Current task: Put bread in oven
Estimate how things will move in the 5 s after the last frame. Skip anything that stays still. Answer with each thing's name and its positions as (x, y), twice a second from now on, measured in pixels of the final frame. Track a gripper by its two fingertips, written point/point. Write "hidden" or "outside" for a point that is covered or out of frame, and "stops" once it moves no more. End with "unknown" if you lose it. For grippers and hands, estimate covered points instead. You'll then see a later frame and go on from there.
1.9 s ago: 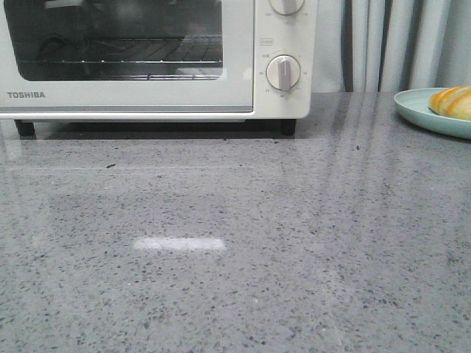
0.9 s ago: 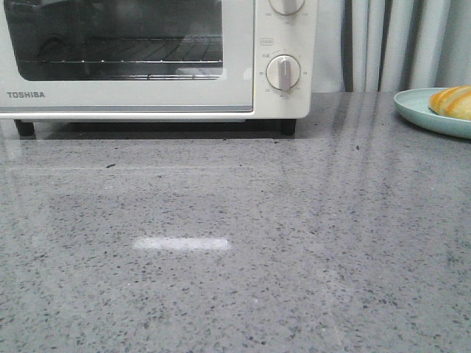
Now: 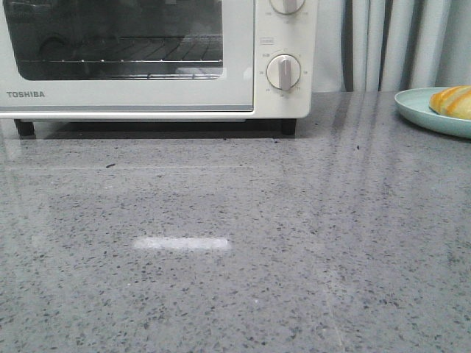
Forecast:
white oven door with glass window: (127, 54) (127, 54) (127, 54) (127, 54) (127, 55) (123, 95) (123, 134) (125, 146) stops
golden croissant bread: (456, 102) (456, 102) (456, 102) (456, 102) (456, 102) (456, 102) (456, 102) (456, 102) (456, 102) (457, 99) (461, 83)
left gripper: outside outside outside outside (94, 32)/(92, 13) (73, 101)/(77, 81) (29, 84)/(36, 64) (3, 29)/(9, 10) outside outside outside

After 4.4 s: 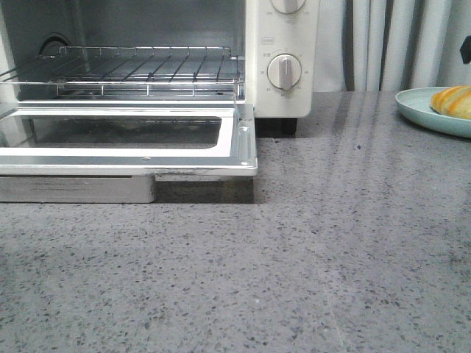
golden croissant bread: (456, 102) (460, 87) (464, 71) hidden hidden (123, 34) (136, 41) (146, 49) stops
right gripper: (464, 63)/(470, 51) (467, 63)/(469, 50) (469, 63)/(468, 48) outside outside (144, 42)/(151, 31) (149, 50)/(167, 41) (130, 43)/(197, 30) outside outside outside

